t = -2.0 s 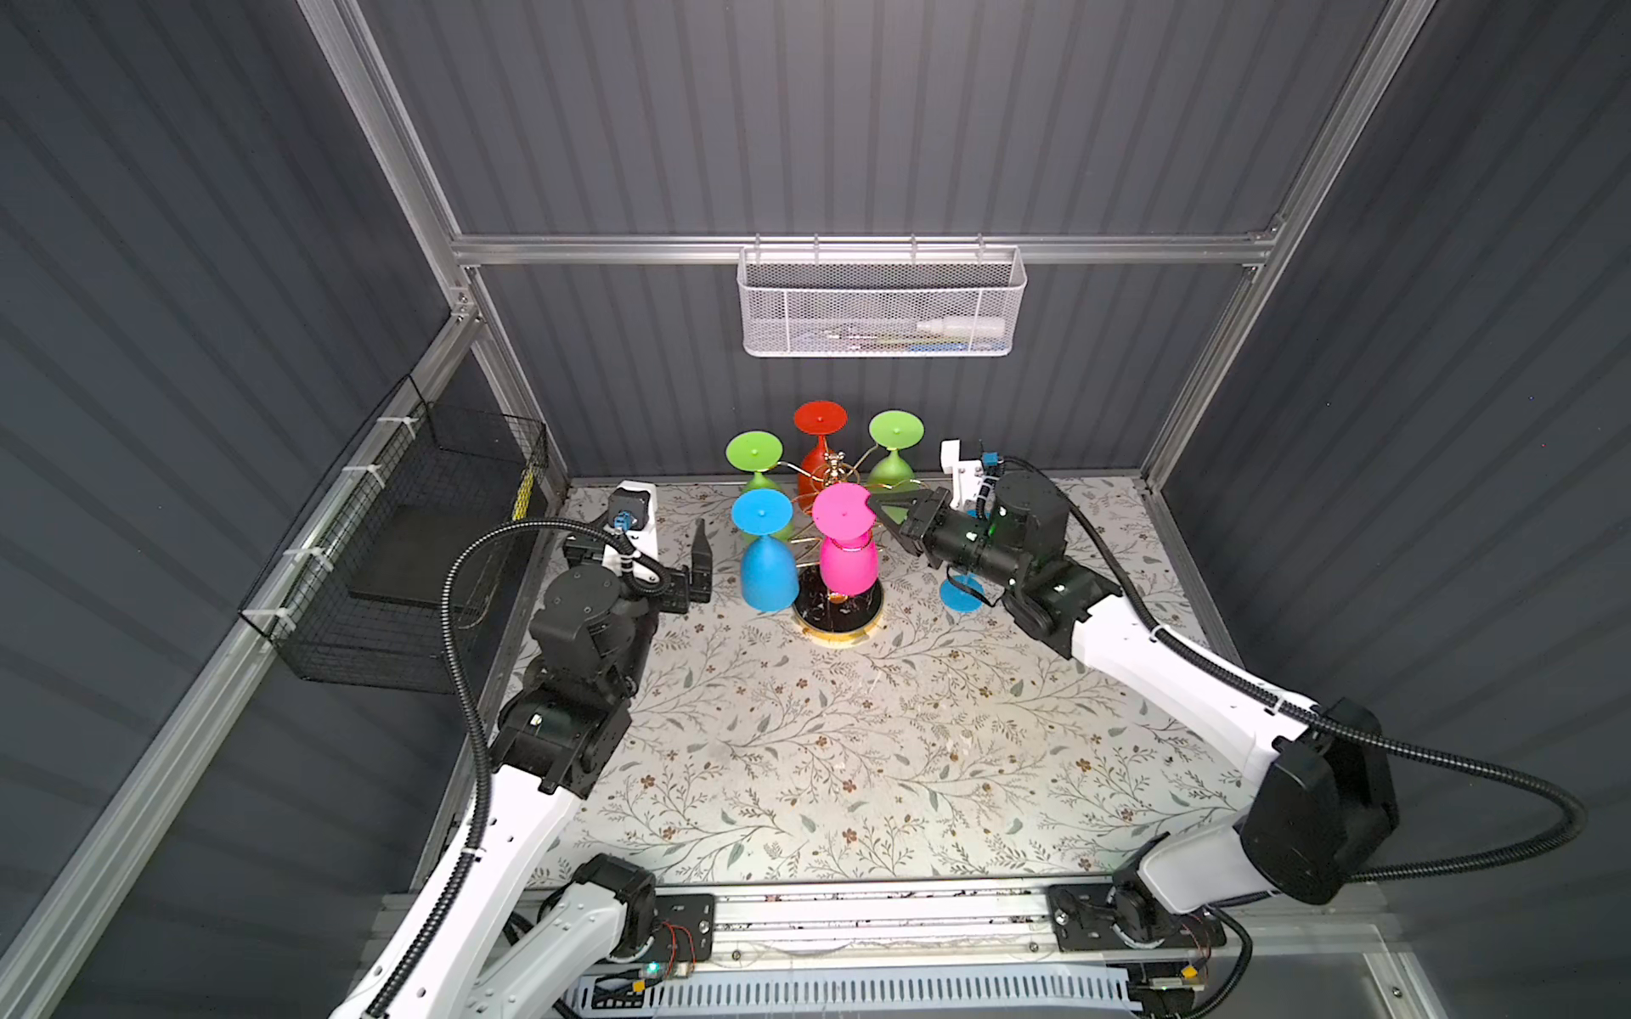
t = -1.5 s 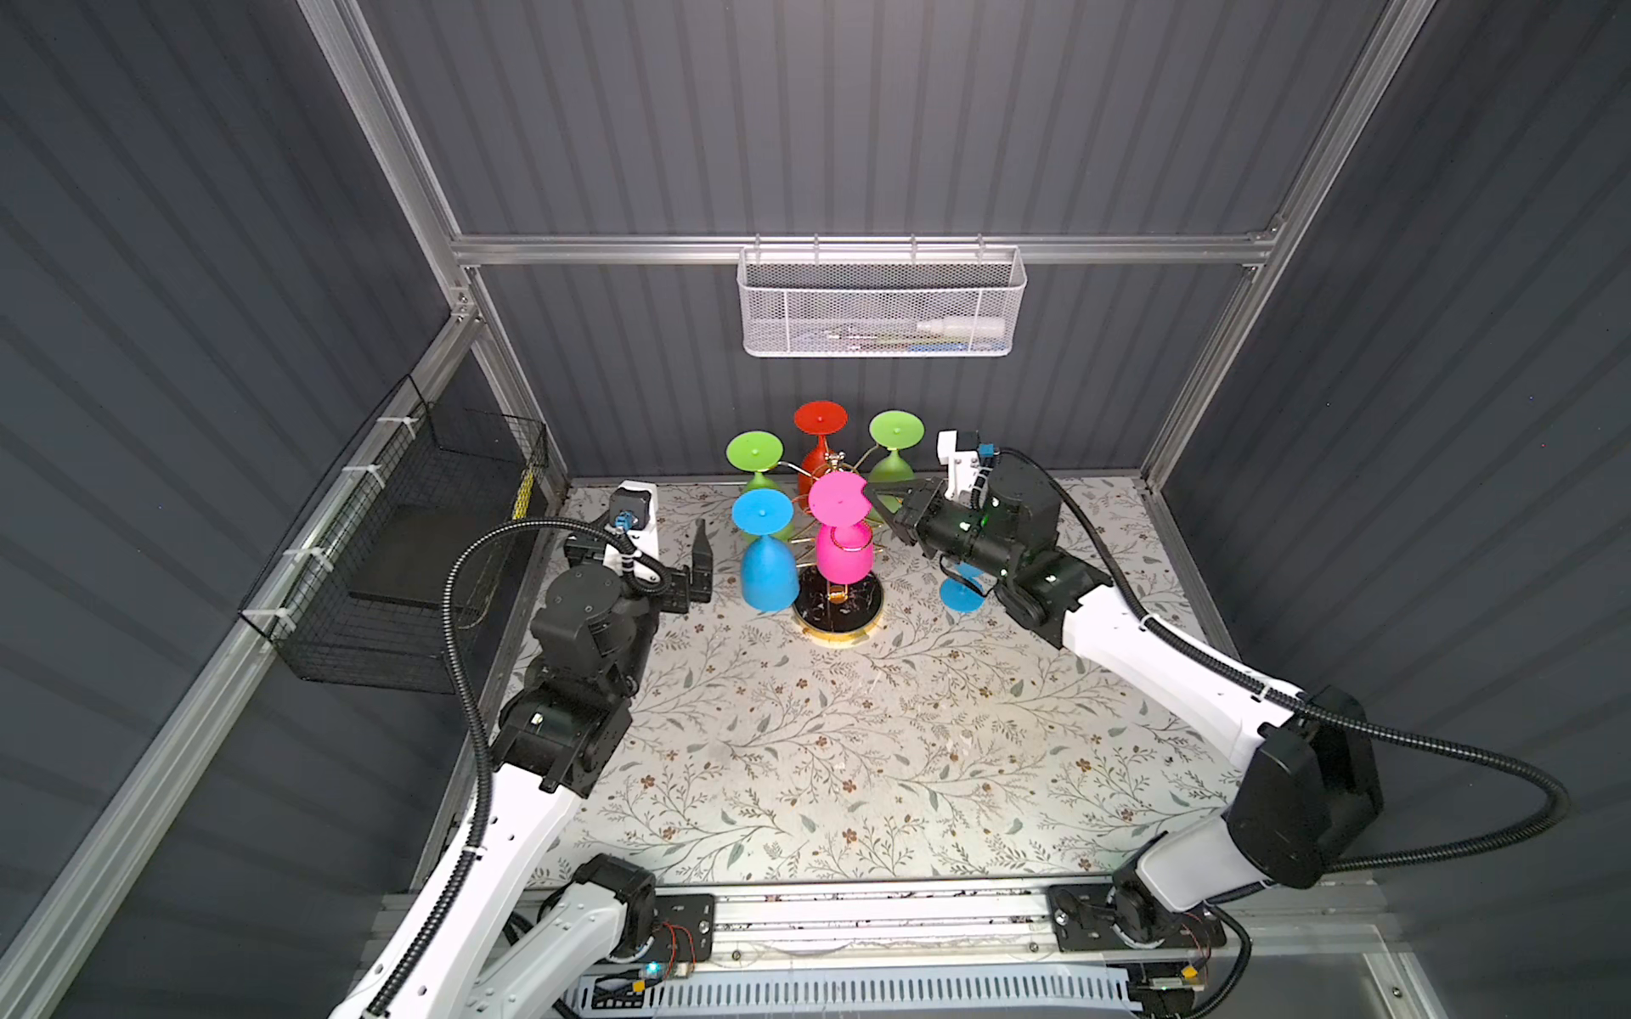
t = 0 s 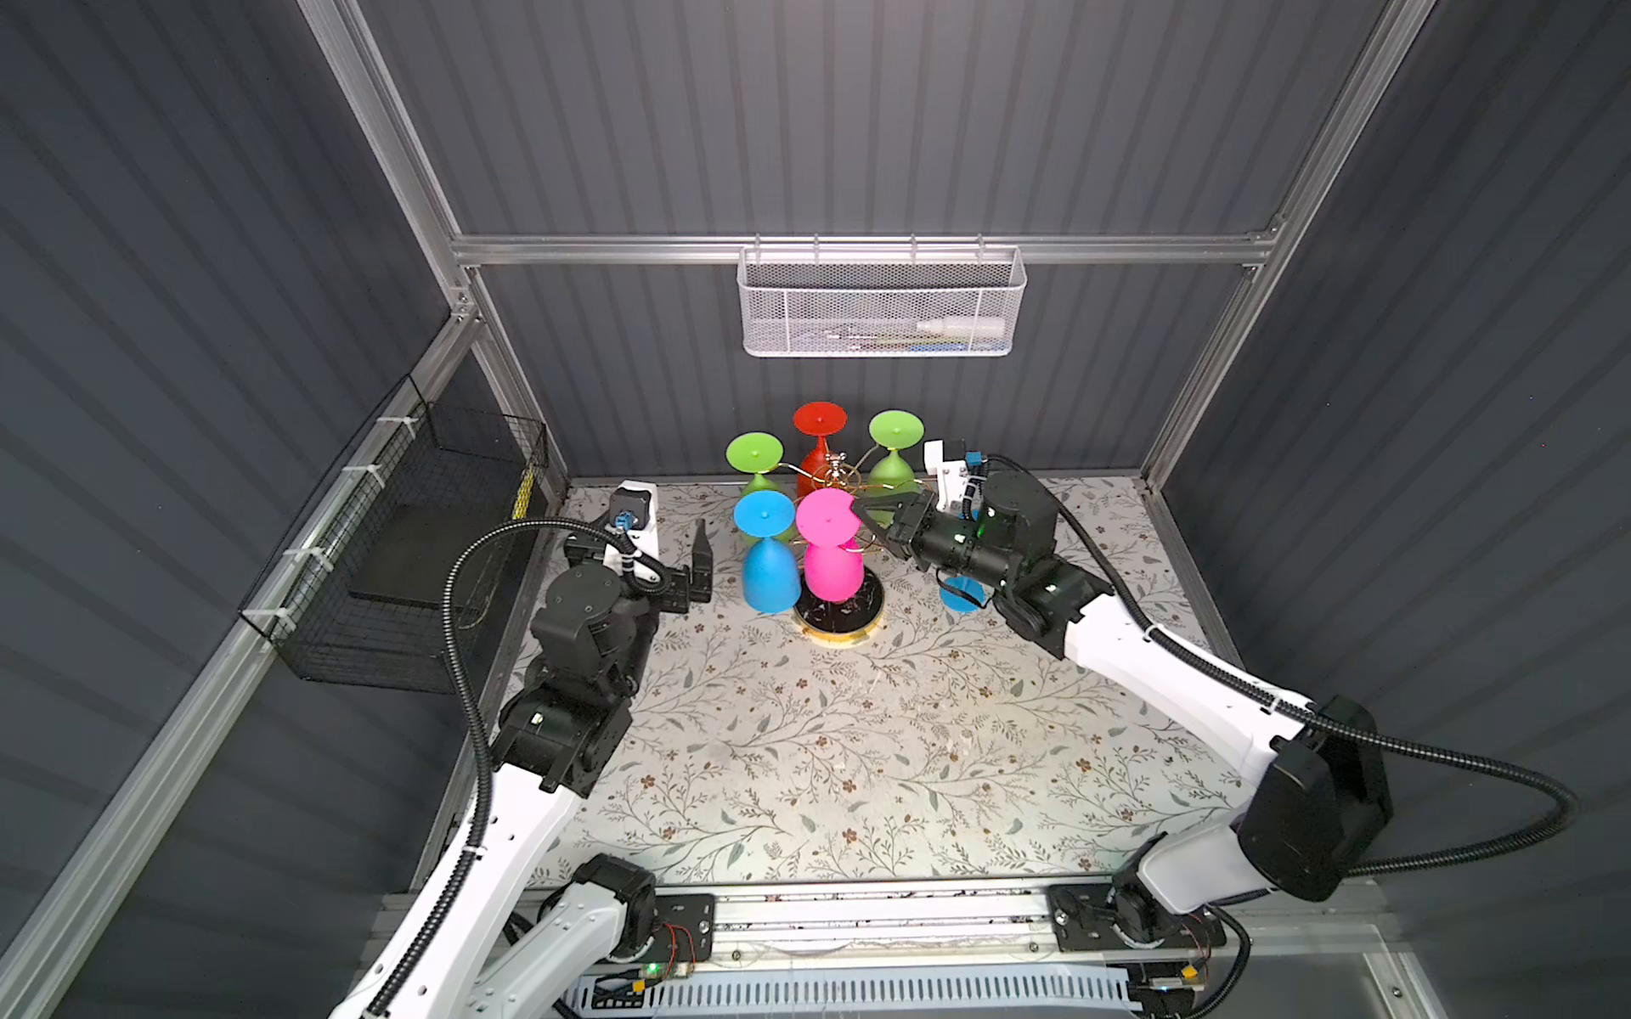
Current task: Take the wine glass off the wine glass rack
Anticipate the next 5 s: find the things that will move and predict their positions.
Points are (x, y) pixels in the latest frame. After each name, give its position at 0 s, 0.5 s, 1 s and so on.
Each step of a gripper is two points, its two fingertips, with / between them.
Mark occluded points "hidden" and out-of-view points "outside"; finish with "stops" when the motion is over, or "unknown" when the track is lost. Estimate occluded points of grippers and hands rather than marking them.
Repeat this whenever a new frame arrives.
pink wine glass: (831, 548) (836, 560) (861, 586) (936, 584) (957, 550) (950, 527) (948, 519) (948, 508) stops
robot's left gripper: (616, 514)/(701, 525) (616, 514)/(701, 525) (617, 516)/(699, 522) (683, 481)/(739, 491) (820, 467)/(844, 485) (902, 488)/(914, 511) (929, 512)/(933, 526) (935, 519)/(935, 519) (936, 500)/(936, 500) stops
robot's right gripper: (853, 502)/(854, 502) (857, 516)/(857, 516) (880, 543)/(880, 544) (958, 557)/(958, 557) (994, 524)/(994, 524) (974, 506)/(974, 506) (968, 503)/(968, 502) (967, 502)/(968, 501) (1016, 524)/(1062, 507) (979, 550)/(1035, 501) (950, 525)/(1002, 470)

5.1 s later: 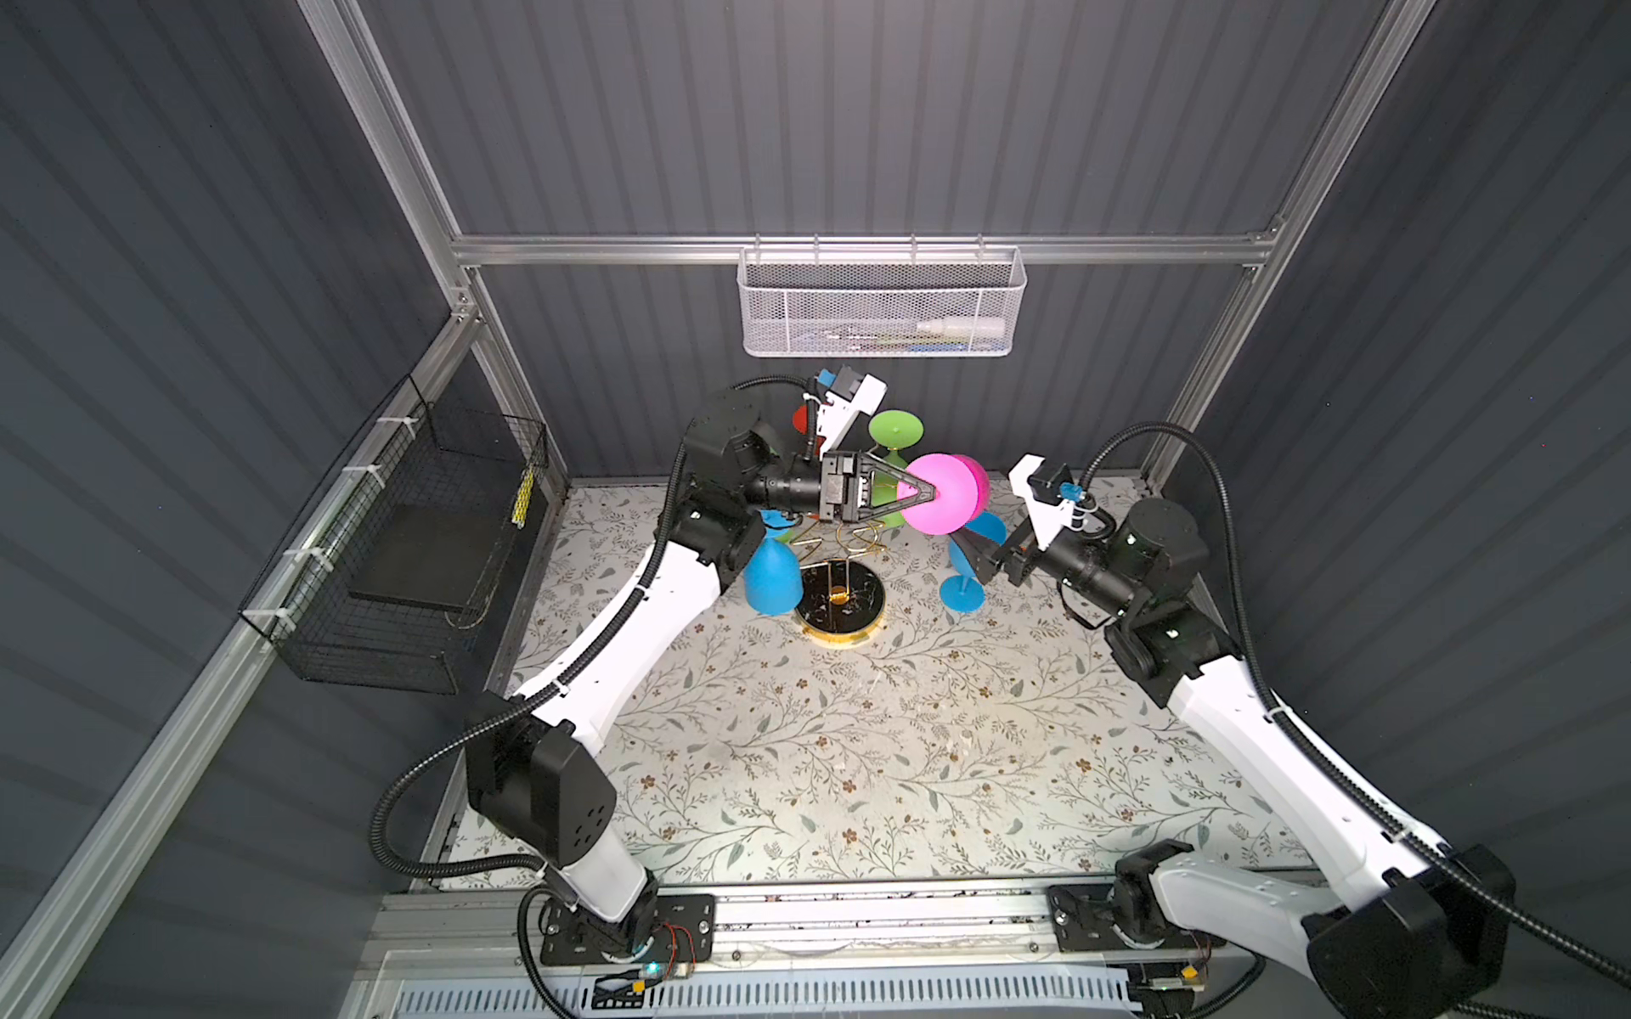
pink wine glass: (945, 494) (945, 495) (945, 490) (956, 496) (981, 519) (1007, 543) (995, 546) (986, 550) (981, 552) (979, 551) (977, 536)
robot's left gripper: (934, 494)/(934, 494) (933, 495)/(933, 495) (933, 491)/(933, 491) (933, 490)/(933, 496) (903, 460)/(922, 484) (900, 466)/(922, 509) (923, 465)/(938, 511) (942, 453)/(955, 503) (951, 468)/(959, 500) (947, 474)/(949, 480) (935, 469)/(936, 472)
robot's right gripper: (946, 521)/(997, 465) (918, 511)/(963, 454) (918, 511)/(954, 463) (929, 520)/(966, 477) (963, 546)/(1004, 512) (977, 560)/(1020, 536) (968, 561)/(1011, 543) (957, 561)/(998, 545) (947, 566)/(988, 550) (948, 559)/(989, 544) (940, 547)/(992, 528)

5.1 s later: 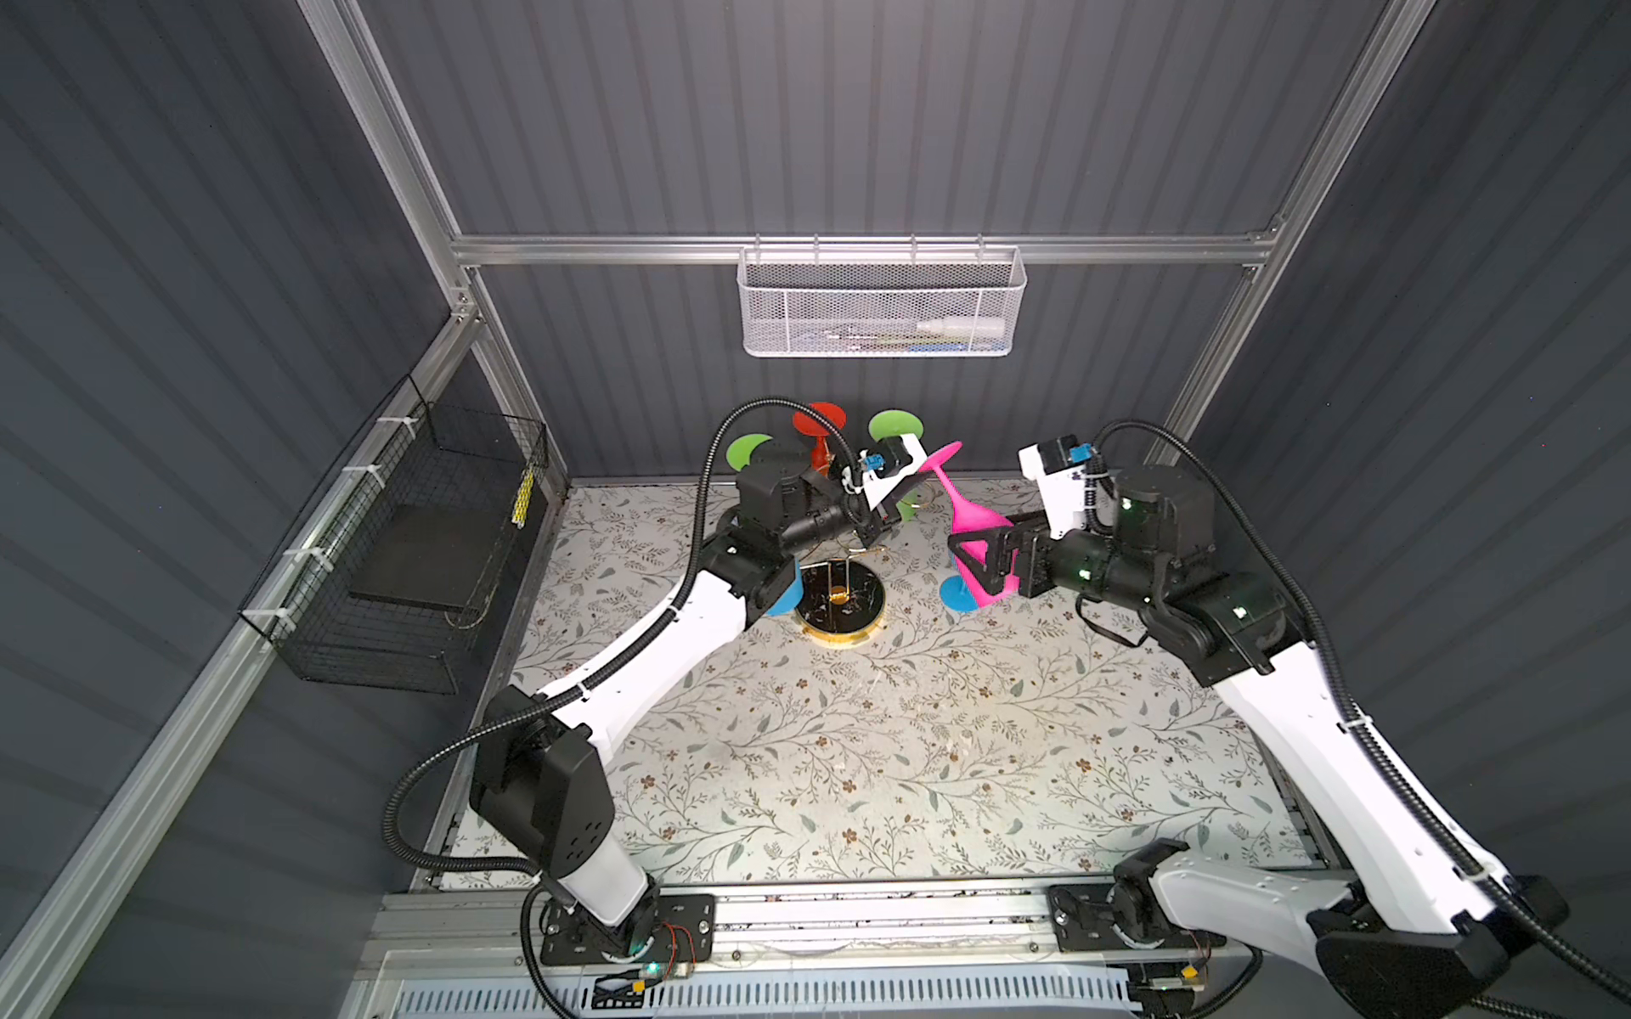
pink wine glass: (976, 532) (981, 499) (951, 469) (956, 477) (958, 479) (960, 475) (1016, 461) (1096, 491) (1089, 509) (1052, 512) (1039, 526)
robot's left gripper: (930, 470)/(931, 472) (899, 463)/(901, 464) (872, 450)/(874, 451) (877, 456)/(878, 456) (880, 457)/(881, 458) (877, 456)/(879, 457) (833, 440)/(876, 459) (720, 444)/(793, 463) (668, 494)/(747, 510) (643, 497)/(727, 511) (644, 498)/(728, 513)
robot's right gripper: (948, 539)/(999, 520) (1039, 540)/(1085, 527) (1049, 529)/(1078, 530) (1021, 510)/(1041, 511) (1010, 495)/(1021, 497) (995, 487)/(995, 488) (1036, 481)/(1036, 481) (1161, 495)/(1162, 496) (1124, 515)/(1125, 515) (1083, 501)/(1084, 501) (1071, 509)/(1072, 509)

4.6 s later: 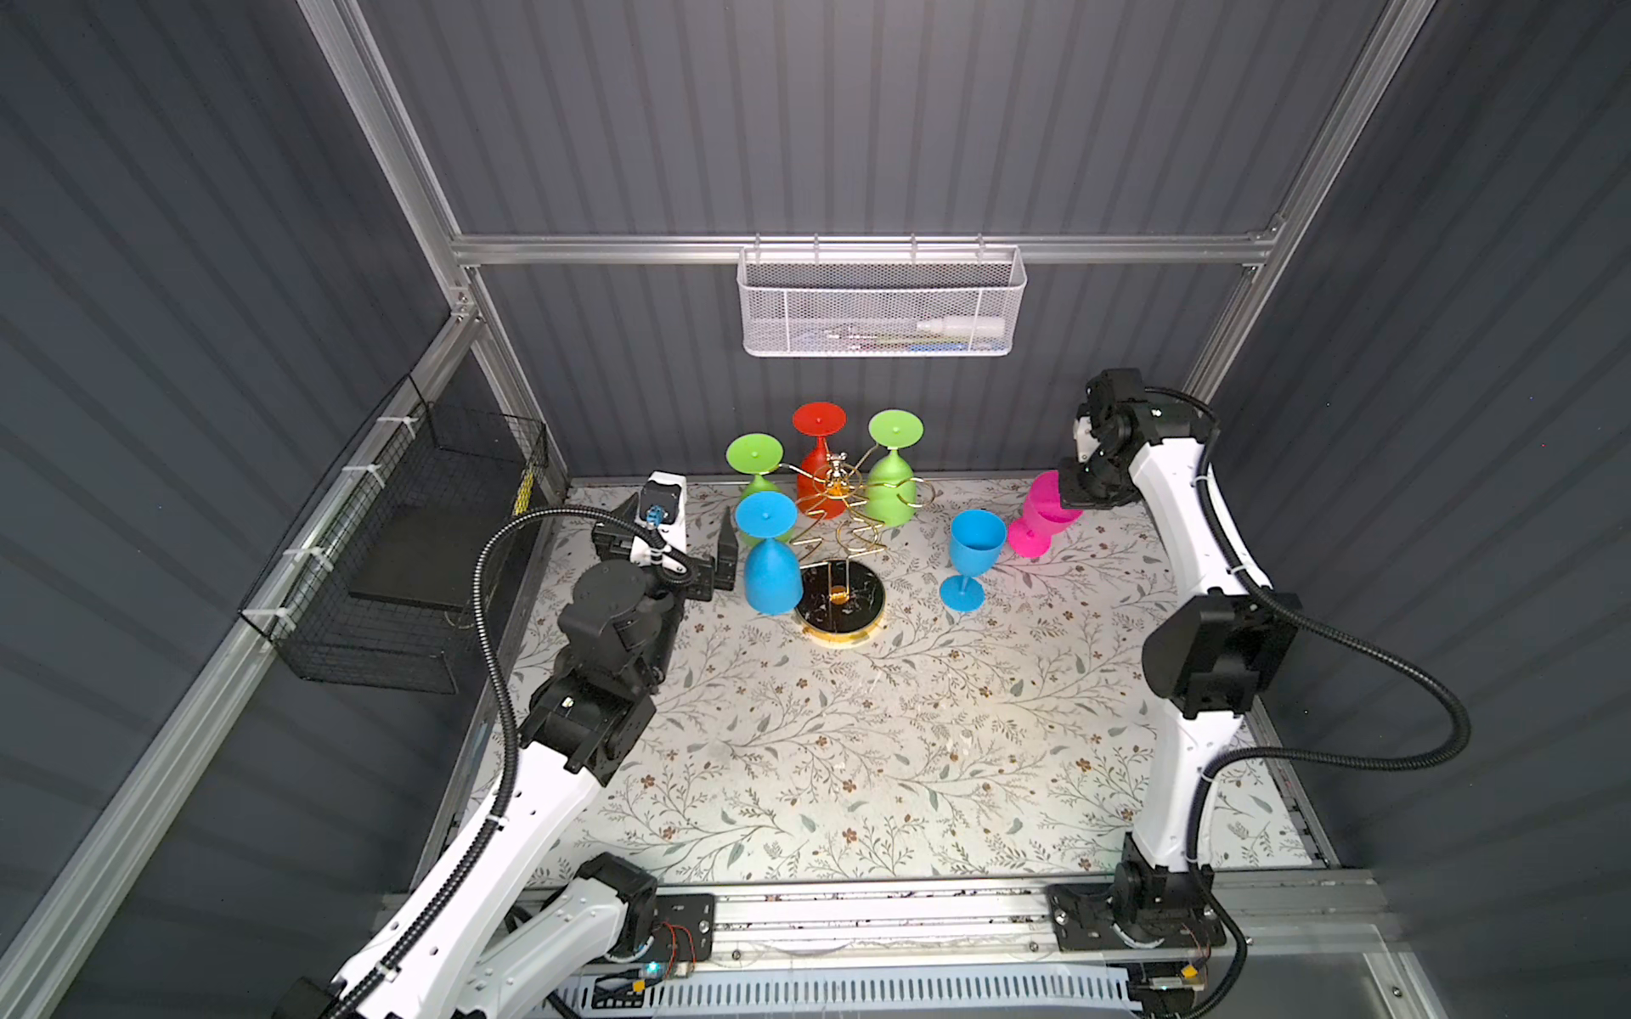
robot's left gripper: (644, 497)/(728, 512) (644, 498)/(728, 512) (645, 500)/(727, 514) (635, 506)/(717, 516) (651, 484)/(714, 482) (700, 537)/(731, 520) (728, 534)/(750, 521) (751, 534)/(768, 525) (749, 528)/(769, 517) stops
robot's right gripper: (1079, 499)/(1080, 499) (1070, 514)/(1070, 513) (1063, 519)/(1065, 519) (1040, 508)/(1073, 507) (1056, 466)/(1116, 474) (1035, 507)/(1086, 518) (1029, 520)/(1076, 532) stops

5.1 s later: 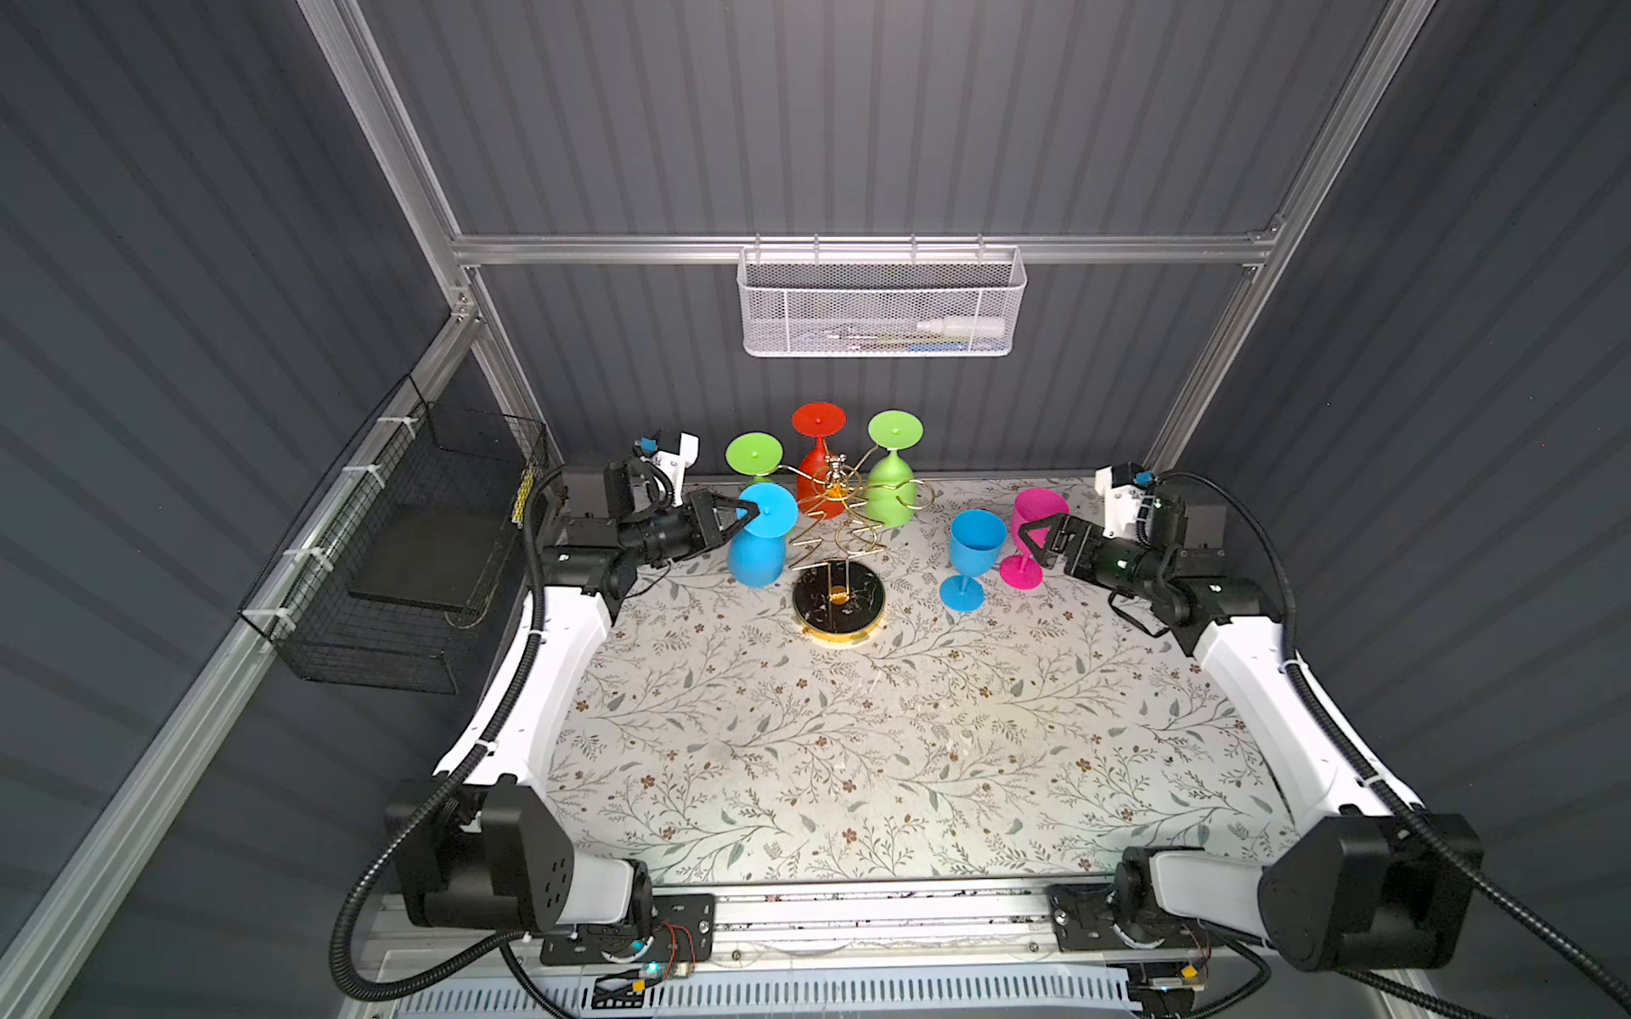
blue wine glass: (762, 535) (759, 526) (755, 516) (752, 507) (754, 503) (755, 501) (759, 498) (756, 492) (734, 483) (703, 474) (713, 519)
robot's left gripper: (753, 512)/(756, 510) (751, 513)/(752, 512) (753, 512)/(754, 511) (751, 493)/(752, 492) (755, 486)/(756, 485) (754, 485)/(755, 484) (770, 479)/(771, 478) (765, 472)/(766, 471) (750, 468)/(750, 467) (712, 457)/(713, 456) (698, 495)/(699, 494)

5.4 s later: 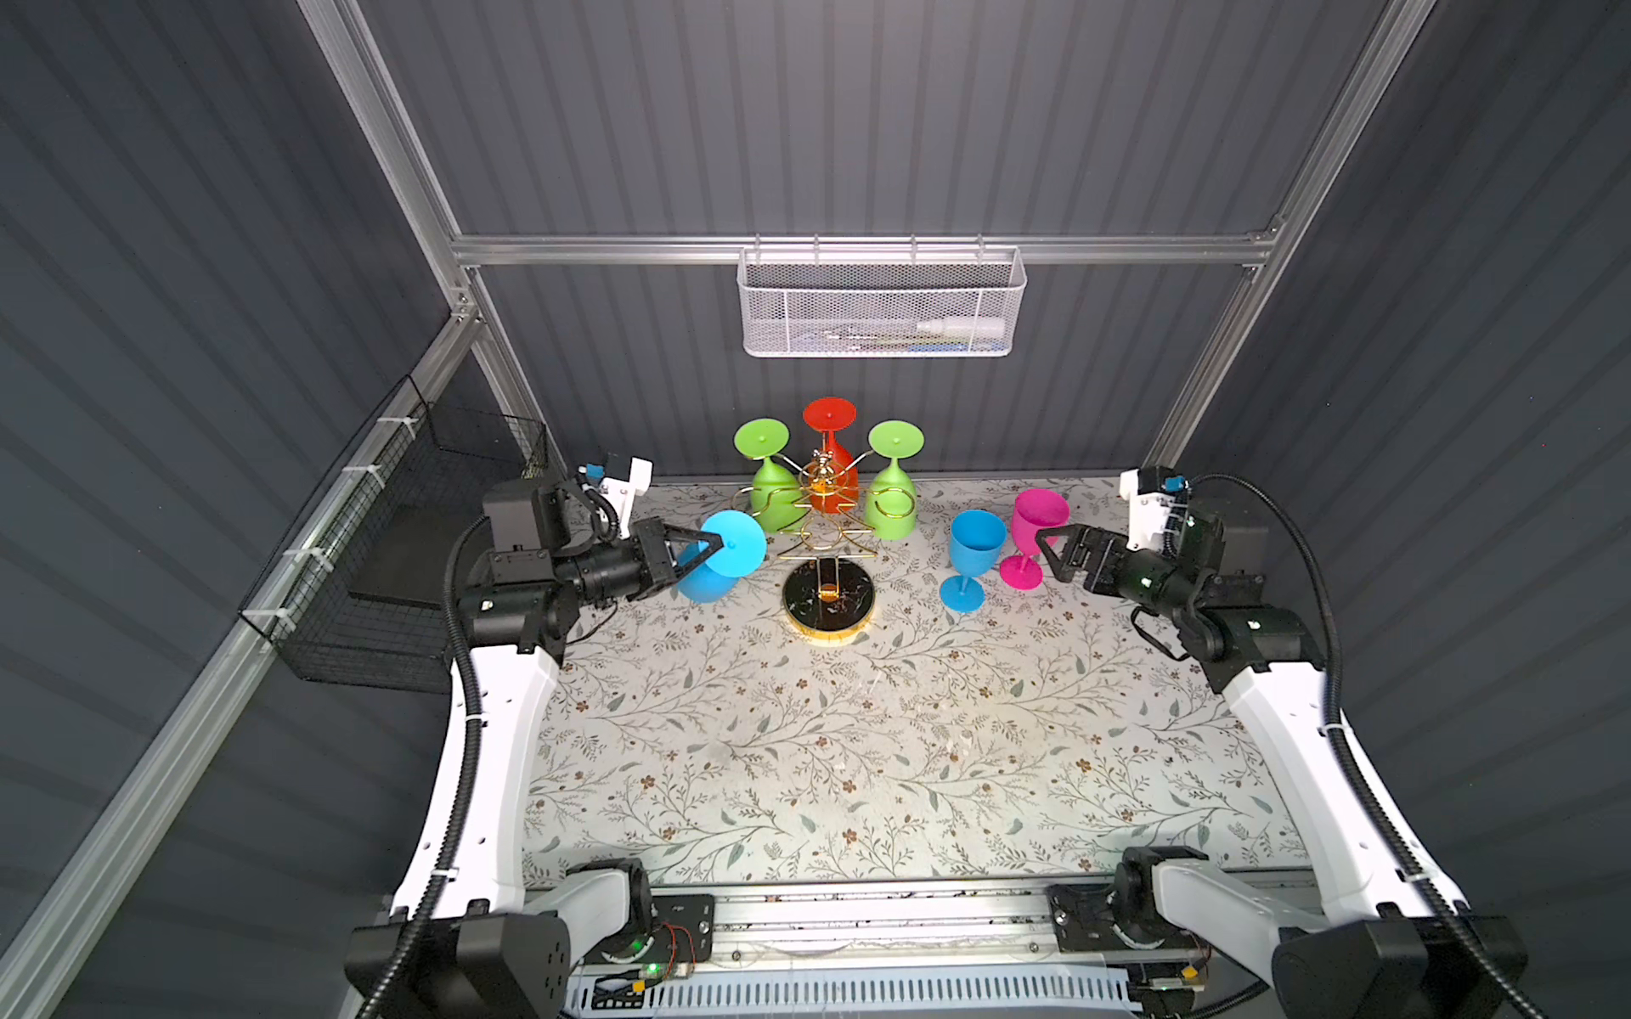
blue wine glass: (721, 555) (785, 594) (851, 609) (883, 564) (900, 542) (906, 534) (908, 529) (920, 526) (951, 526) (972, 534) (968, 548)
robot's left gripper: (718, 541)/(719, 541) (773, 582)/(773, 582) (837, 595)/(837, 595) (870, 553)/(871, 552) (885, 528)/(885, 527) (890, 523)/(890, 523) (891, 517)/(891, 517) (893, 516)/(891, 512) (885, 481)/(895, 486) (847, 475)/(872, 501) (863, 461)/(879, 497)
robot's right gripper: (1039, 533)/(1090, 541) (1040, 532)/(1092, 539) (1022, 551)/(1065, 536) (951, 606)/(986, 545) (916, 588)/(954, 526) (889, 565)/(928, 506) (886, 558)/(917, 510) (894, 556)/(926, 511) (923, 561)/(959, 522) (946, 572)/(985, 542) (937, 572)/(975, 545)

